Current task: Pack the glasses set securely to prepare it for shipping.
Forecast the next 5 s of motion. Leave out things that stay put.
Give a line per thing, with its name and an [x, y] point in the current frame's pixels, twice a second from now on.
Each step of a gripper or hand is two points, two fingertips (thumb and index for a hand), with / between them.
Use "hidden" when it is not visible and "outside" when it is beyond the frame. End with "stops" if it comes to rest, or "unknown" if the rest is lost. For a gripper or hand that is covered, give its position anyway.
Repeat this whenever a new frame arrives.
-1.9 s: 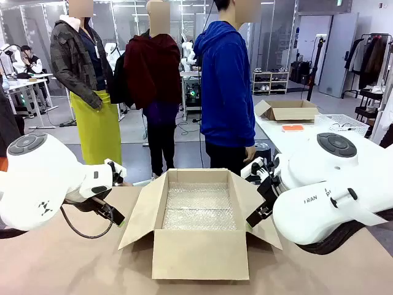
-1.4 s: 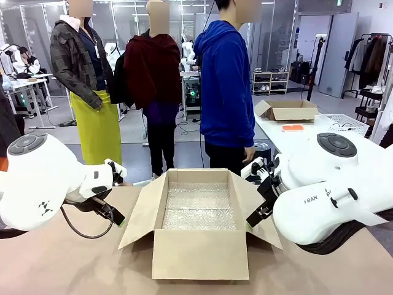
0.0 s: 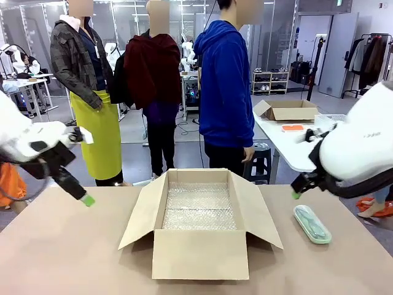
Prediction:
green glasses case: [312, 224] [312, 224] [312, 224] [312, 224] [312, 224] [312, 224] [313, 223] [299, 214] [262, 193] [225, 172] [213, 169]
pink glasses case: [293, 128] [293, 128] [284, 121] [278, 113] [277, 108] [276, 104] [272, 101] [270, 102] [274, 108] [277, 115] hidden
hand on the left: [251, 159]/[243, 162] [256, 147]/[250, 152] [295, 126]/[291, 133] [315, 108]/[312, 116] [306, 99]/[304, 105] [298, 89]/[296, 95] [290, 88]/[289, 94] [284, 94]/[283, 99] [281, 104]/[279, 109] [278, 114]/[275, 120] outside
hand on the right: outside [280, 130]/[288, 127] [273, 119]/[279, 122] [267, 110]/[272, 117] [266, 106]/[270, 113] [264, 102]/[269, 109] [261, 101]/[267, 107] [261, 103]/[267, 107] [267, 108]/[272, 113] [274, 112]/[277, 118] outside
robot's left gripper: [93, 204]/[82, 191] [80, 196]/[72, 185] stops
robot's right gripper: [320, 190]/[295, 196] [334, 194]/[308, 196] [334, 201]/[307, 202] [328, 214]/[302, 211] [323, 221]/[297, 218] [320, 226]/[299, 224] [315, 226]/[301, 225] [318, 206]/[301, 207] [293, 174]/[284, 182] [228, 164]/[225, 173] [204, 169]/[200, 178]

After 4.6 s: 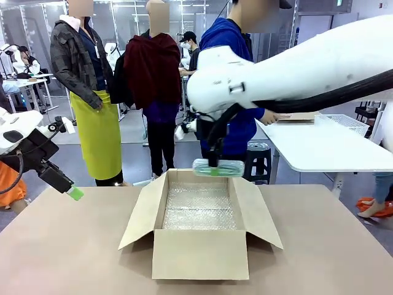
green glasses case: [218, 168] [212, 169] [206, 171] [204, 179] [201, 192] [201, 198] [200, 202] stops
hand on the right: [275, 113]/[278, 119] outside outside outside outside outside outside outside outside [271, 113]/[272, 127] outside
robot's right gripper: [219, 165]/[216, 174] [204, 169]/[201, 178] [204, 168]/[201, 177] [204, 177]/[201, 186] [201, 193]/[198, 201] [199, 186]/[196, 198] [200, 186]/[197, 198] [200, 186]/[197, 198] [200, 185]/[197, 197] [214, 157]/[207, 166] [254, 167]/[238, 173]

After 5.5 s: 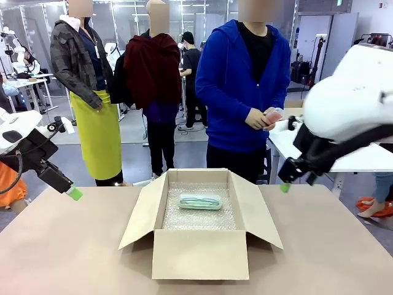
robot's right gripper: [305, 184]/[281, 189] [321, 191]/[294, 197] stops

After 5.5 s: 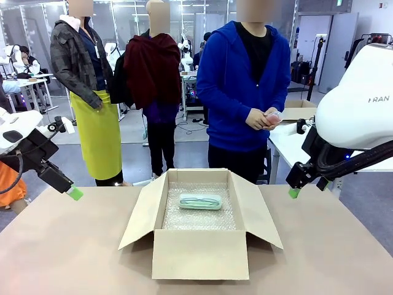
pink glasses case: [273, 119] [269, 119] [260, 120] [259, 122] [258, 126] [257, 129] [256, 131] [254, 133] [253, 135] [256, 138] [266, 152]
hand on the left: [266, 116]/[270, 125] [262, 116]/[265, 126] [254, 116]/[257, 128] [253, 118]/[256, 129] [252, 120]/[254, 132] [250, 123]/[252, 135] [248, 125]/[251, 138] [247, 127]/[250, 140] [246, 128]/[250, 142] [246, 131]/[250, 145] [236, 141]/[237, 152]
hand on the right: [265, 114]/[266, 128] [260, 114]/[262, 129] [252, 116]/[255, 131] [251, 118]/[253, 132] [249, 120]/[252, 135] [248, 124]/[251, 138] [246, 126]/[249, 141] [244, 127]/[248, 143] [243, 129]/[247, 144] [245, 132]/[250, 147] [256, 146]/[263, 157]

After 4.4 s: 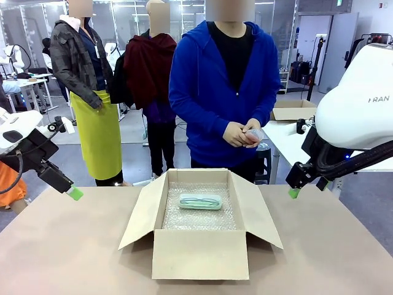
pink glasses case: [254, 136] [262, 145] [283, 181] [299, 209] [299, 210] [299, 210] [299, 210] [299, 210] [299, 211] [300, 211] [302, 204]
hand on the left: [246, 128]/[251, 143] [244, 139]/[245, 151] [207, 152]/[205, 160] [180, 163]/[175, 168] [190, 166]/[185, 172] [205, 169]/[200, 174] [234, 165]/[229, 170] [266, 156]/[261, 162] [277, 148]/[275, 155] [294, 137]/[293, 145] [309, 129]/[308, 137]
hand on the right: [243, 130]/[247, 146] [253, 139]/[258, 152] [270, 174]/[286, 180] [284, 196]/[305, 198] [281, 168]/[293, 171] [272, 153]/[276, 157] [265, 150]/[272, 154] [274, 137]/[290, 139] [278, 127]/[287, 128] [279, 122]/[285, 121] outside
robot's right gripper: [319, 190]/[293, 196] [319, 190]/[293, 196] [319, 190]/[293, 196] [319, 190]/[293, 196] [320, 190]/[293, 195] [330, 183]/[302, 185] [322, 191]/[296, 190] [315, 200]/[291, 199] [312, 207]/[289, 205] [306, 212]/[288, 210] [305, 209]/[289, 208]

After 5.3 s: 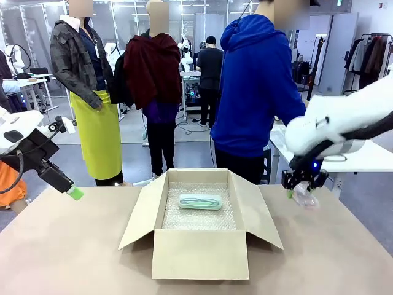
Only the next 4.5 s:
pink glasses case: [305, 195] [285, 174] [211, 180] [199, 195] [198, 197] [197, 200] [198, 209] [198, 218] [198, 222] [198, 222]
clear bubble wrap sheet: [295, 139] [298, 140] [295, 140] [295, 140] [295, 137] [296, 131] [299, 108] [302, 85] [294, 80] hidden
hand on the left: outside [329, 147]/[326, 154] [311, 144]/[308, 150] [308, 144]/[304, 149] [315, 137]/[311, 142] [319, 125]/[317, 131] [314, 98]/[313, 103] [309, 71]/[310, 76] [302, 64]/[306, 66] outside
robot's right gripper: [306, 196]/[289, 196] [285, 174]/[272, 179] [212, 179]/[206, 189] [197, 191]/[192, 202] [195, 195]/[190, 205] [195, 197]/[190, 207] [196, 213]/[191, 228] [194, 209]/[189, 224] stops

